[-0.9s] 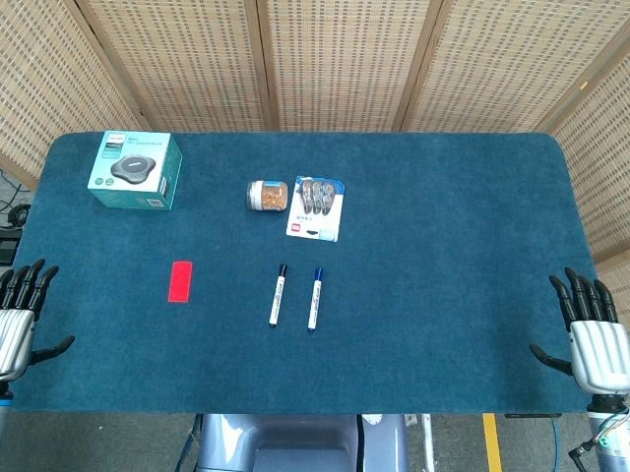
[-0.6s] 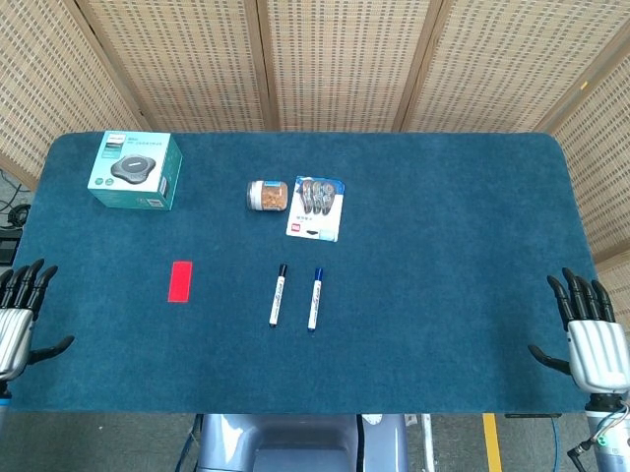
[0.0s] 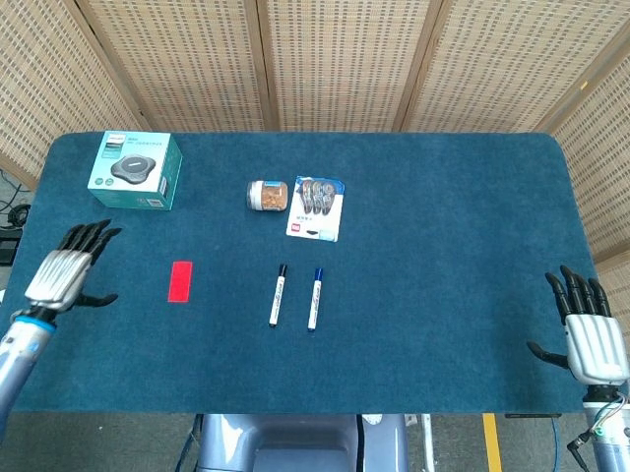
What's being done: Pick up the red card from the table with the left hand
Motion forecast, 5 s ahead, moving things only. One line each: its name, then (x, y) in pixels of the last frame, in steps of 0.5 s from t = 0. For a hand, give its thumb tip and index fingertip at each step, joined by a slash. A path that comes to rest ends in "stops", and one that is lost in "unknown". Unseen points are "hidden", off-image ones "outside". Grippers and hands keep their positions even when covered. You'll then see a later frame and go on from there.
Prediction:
left robot hand: (117, 296)/(121, 229) (165, 271)/(174, 243) (173, 272)/(181, 251) (174, 270)/(181, 256) (176, 272)/(182, 259) (178, 275)/(184, 262) (173, 281)/(180, 268) (171, 263)/(176, 249) (178, 263)/(183, 251) (180, 265)/(183, 256) (181, 267)/(183, 261)

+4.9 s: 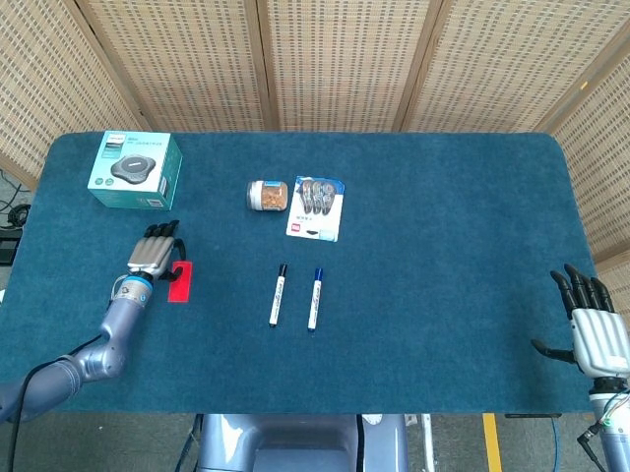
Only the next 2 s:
red card: (180, 281) (179, 282) (179, 281) (170, 289) (130, 287)
left robot hand: (181, 267)/(184, 261) (180, 265)/(181, 264) (180, 264)/(181, 262) (160, 278)/(162, 275) (113, 286)/(118, 273)

